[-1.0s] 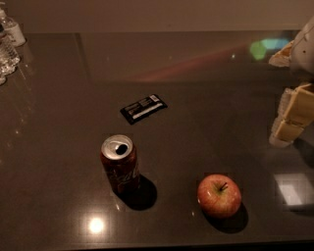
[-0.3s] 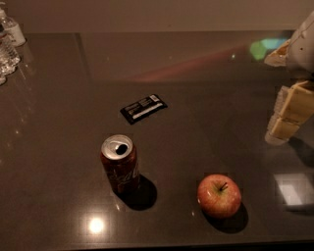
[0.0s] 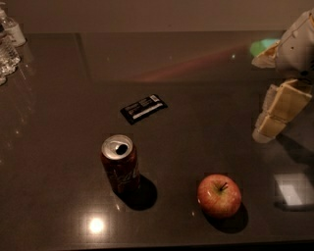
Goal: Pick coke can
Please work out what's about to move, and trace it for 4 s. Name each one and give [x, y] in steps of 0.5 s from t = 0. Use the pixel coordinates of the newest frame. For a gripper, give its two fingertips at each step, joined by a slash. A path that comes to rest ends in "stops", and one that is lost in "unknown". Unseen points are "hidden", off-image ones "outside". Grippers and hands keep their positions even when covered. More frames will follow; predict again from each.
robot gripper: [253, 62]/[259, 140] [223, 67]/[228, 142] [190, 75]/[197, 153] [161, 87]/[170, 167] [138, 97]/[149, 179] [123, 109]/[139, 193] [111, 120]/[132, 203] [105, 133]/[120, 193] [104, 144]/[114, 176]

